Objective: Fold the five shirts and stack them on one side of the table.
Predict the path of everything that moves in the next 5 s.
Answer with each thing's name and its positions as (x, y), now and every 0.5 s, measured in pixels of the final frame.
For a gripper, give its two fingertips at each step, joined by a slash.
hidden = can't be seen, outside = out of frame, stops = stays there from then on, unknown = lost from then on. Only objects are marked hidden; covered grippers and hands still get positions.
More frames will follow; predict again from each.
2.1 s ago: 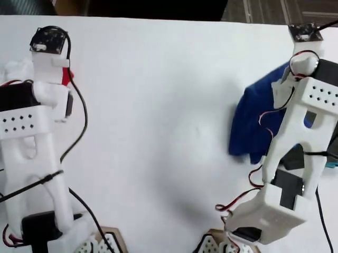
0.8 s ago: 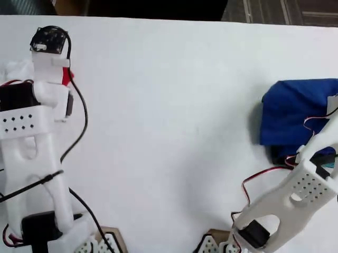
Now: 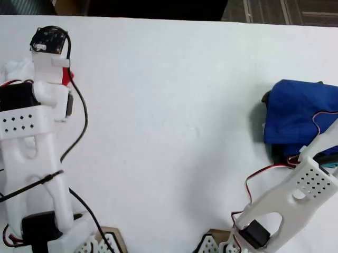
white shirt: (19, 110) (19, 110) (19, 110) (19, 110) (23, 106) (26, 103) (54, 99) (112, 98) (137, 113) (145, 133) (144, 133)
left gripper: (63, 103)/(63, 97) (58, 103)/(58, 97) outside outside outside outside (54, 96)/(54, 92) (116, 97)/(118, 93) (126, 104)/(129, 98) (64, 104)/(66, 88) outside
right gripper: outside (305, 104)/(307, 87) (247, 130)/(245, 116) (189, 155)/(182, 144) (189, 155)/(182, 144) (189, 155)/(182, 144) (201, 151)/(195, 140) (224, 143)/(222, 132) (225, 144)/(222, 132) (211, 145)/(207, 133) (153, 145)/(145, 134)

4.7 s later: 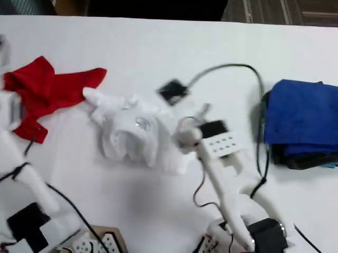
white shirt: (144, 133) (145, 133) (154, 123) (177, 116) (176, 117) (176, 117) (176, 116) (177, 114) (177, 114) (176, 115) (175, 116)
left gripper: (19, 116)/(18, 102) outside outside (11, 153)/(3, 144) (8, 150)/(1, 142) outside outside outside outside outside outside
right gripper: (187, 147)/(179, 134) (129, 143)/(122, 133) (152, 110)/(150, 106) (196, 97)/(194, 93) (153, 109)/(144, 94) (130, 126)/(121, 113) (157, 105)/(153, 98) (177, 89)/(174, 82) (167, 93)/(161, 83) (138, 110)/(129, 97) (121, 125)/(113, 114)

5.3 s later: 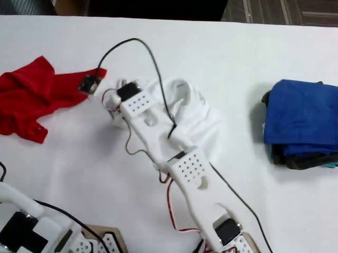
white shirt: (175, 116) (179, 114) (179, 112) (178, 109) (176, 112) (171, 120) stops
left gripper: outside outside (24, 159)/(14, 150) (30, 156)/(20, 147) (33, 154)/(23, 145) stops
right gripper: (121, 119)/(118, 115) (142, 102)/(140, 98) (156, 86)/(154, 82) (164, 77)/(161, 73) (178, 95)/(176, 91) (196, 128)/(194, 124) (197, 127)/(192, 114) (191, 139)/(183, 124) (186, 149)/(178, 134) (196, 138)/(191, 126) (204, 143)/(196, 128)

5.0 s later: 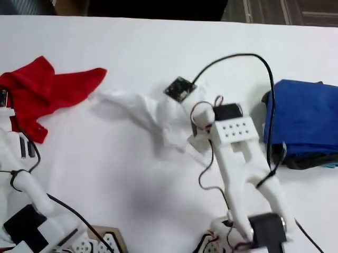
white shirt: (172, 120) (173, 120) (173, 120) (173, 120) (173, 120) (173, 120) (173, 120) (173, 120) (178, 118) (183, 116) (186, 114)
left gripper: (32, 152)/(23, 144) (32, 152)/(23, 144) (32, 152)/(23, 144) (32, 152)/(23, 144) (32, 152)/(23, 144) (33, 153)/(24, 145) (34, 154)/(26, 146) (36, 155)/(27, 147) (66, 143)/(59, 134) (96, 131)/(91, 122) (115, 123)/(111, 114)
right gripper: (204, 143)/(196, 128) (207, 150)/(200, 136) (210, 156)/(203, 141) (208, 153)/(203, 137) (212, 154)/(208, 137) (210, 151)/(206, 135) (208, 148)/(204, 133) (205, 145)/(201, 131) (222, 125)/(219, 114) (239, 104)/(237, 97) (250, 92)/(248, 87)

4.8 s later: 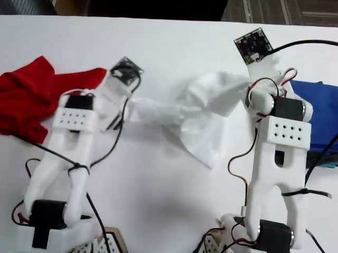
white shirt: (186, 114) (186, 114) (186, 114) (184, 111) (174, 101) (161, 102) (148, 117) (145, 125) stops
left gripper: (114, 124)/(110, 114) (116, 122)/(112, 114) (119, 119)/(116, 113) (110, 97)/(110, 94) (74, 70)/(75, 66) (49, 89)/(50, 85) (56, 118)/(56, 114) (55, 125)/(50, 115) (60, 125)/(52, 113) (76, 125)/(68, 115) (78, 131)/(70, 119)
right gripper: (250, 92)/(248, 87) (250, 92)/(248, 87) (250, 92)/(248, 87) (255, 83)/(254, 78) (256, 60)/(255, 55) (244, 40)/(242, 35) (218, 63)/(217, 58) (204, 89)/(203, 84) (203, 95)/(201, 90) stops

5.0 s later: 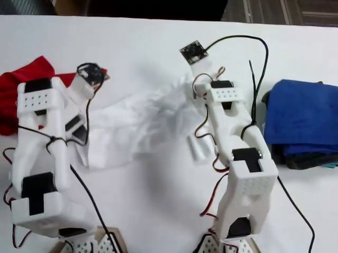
left gripper: (78, 131)/(70, 119) (71, 122)/(70, 119) (71, 123)/(69, 120) (70, 124)/(68, 121) (69, 125)/(68, 122) (71, 122)/(69, 119) (73, 119)/(71, 116) (72, 116)/(71, 113) (78, 118)/(75, 112) (88, 122)/(82, 112) (84, 113)/(81, 109)

